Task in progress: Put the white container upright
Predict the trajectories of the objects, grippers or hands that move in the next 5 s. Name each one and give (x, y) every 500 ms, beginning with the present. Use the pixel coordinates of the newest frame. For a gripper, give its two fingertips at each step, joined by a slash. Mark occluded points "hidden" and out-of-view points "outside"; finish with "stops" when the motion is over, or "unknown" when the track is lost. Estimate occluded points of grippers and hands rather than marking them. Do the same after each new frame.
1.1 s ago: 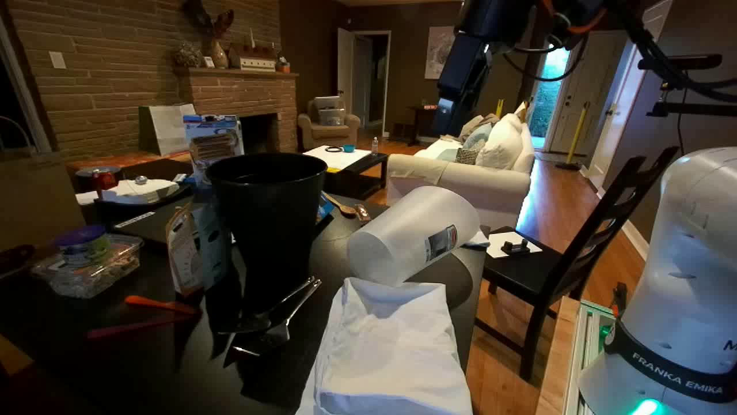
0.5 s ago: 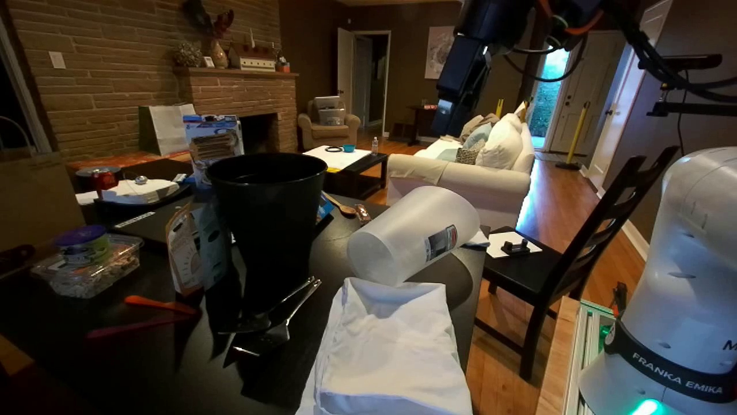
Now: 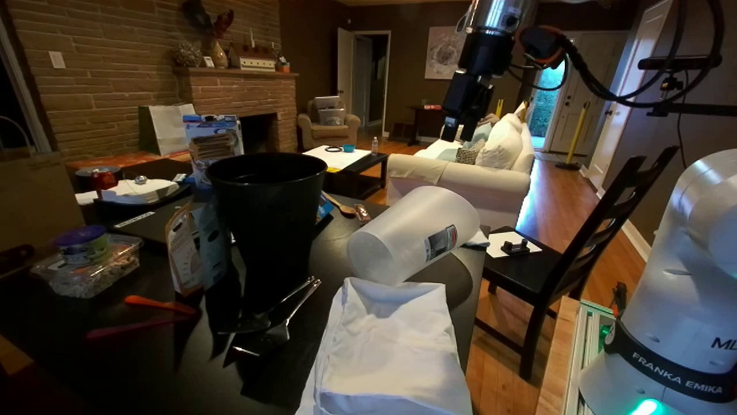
gripper: (466, 140)/(448, 141) (474, 142)/(461, 145) (479, 144)/(467, 150) (482, 149)/(469, 155) (490, 164)/(479, 164) (484, 184)/(471, 179) (467, 195)/(453, 186) (450, 199)/(438, 190) (440, 198)/(436, 194) (436, 191)/(434, 188) (430, 180)/(428, 177)

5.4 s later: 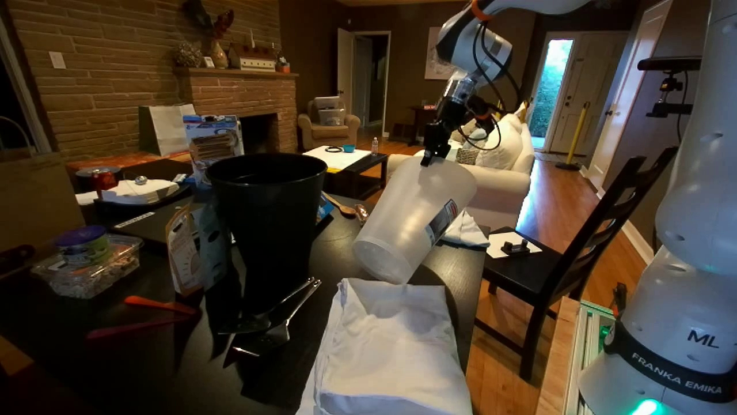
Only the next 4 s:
translucent white plastic container: (416, 218) (425, 207) (431, 198) stops
gripper: (428, 169)/(426, 167) (432, 155)/(430, 154) (434, 149)/(433, 149) (435, 145)/(433, 146) (437, 148)/(436, 150) (439, 160)/(438, 163) (438, 154)/(435, 162) (438, 110)/(431, 120) (447, 67)/(437, 73)

